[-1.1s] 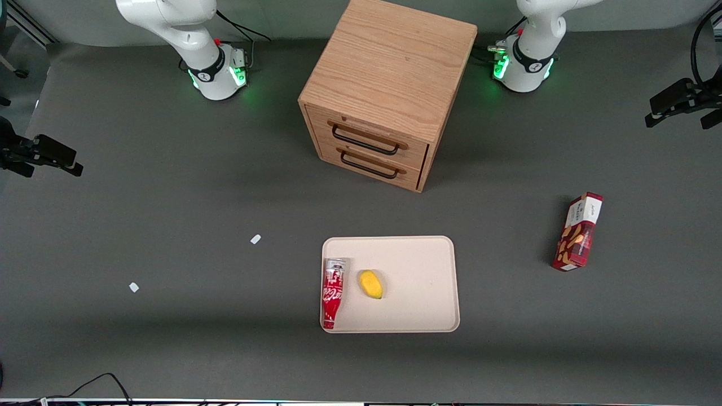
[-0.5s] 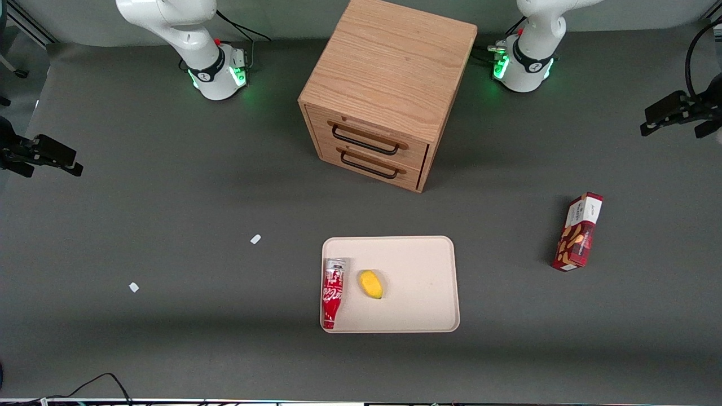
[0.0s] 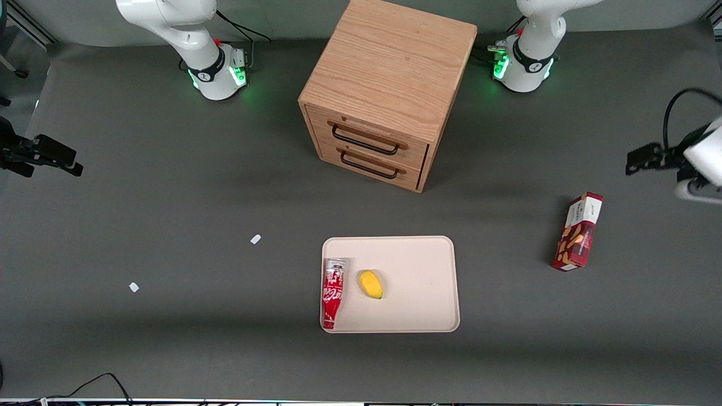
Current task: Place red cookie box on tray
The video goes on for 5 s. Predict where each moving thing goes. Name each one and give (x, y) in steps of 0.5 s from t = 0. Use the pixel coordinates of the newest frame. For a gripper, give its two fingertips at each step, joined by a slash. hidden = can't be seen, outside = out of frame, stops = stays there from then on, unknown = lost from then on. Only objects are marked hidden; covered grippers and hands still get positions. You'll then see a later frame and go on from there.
red cookie box: (578, 232) (578, 232) (576, 232) (575, 231) (575, 232) (579, 230) (578, 230) (503, 264) (456, 278) (449, 278) (447, 280)
gripper: (628, 173)/(675, 179) (588, 221)/(626, 232) (564, 227)/(596, 239) (563, 227)/(585, 236) (570, 231)/(576, 234) (594, 233)/(600, 235) (574, 230)/(582, 230) (491, 270)/(498, 269) (453, 278)/(459, 278) (444, 280)/(449, 280) (437, 282)/(455, 281)

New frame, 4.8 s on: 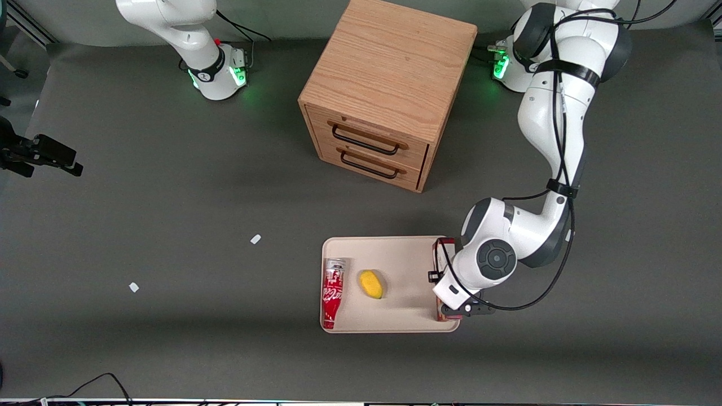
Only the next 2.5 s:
gripper: (442, 281)/(449, 280) (432, 283)/(462, 282) (450, 287)/(484, 283) (559, 237)/(599, 235) (626, 162)/(671, 159) (644, 141)/(694, 138)

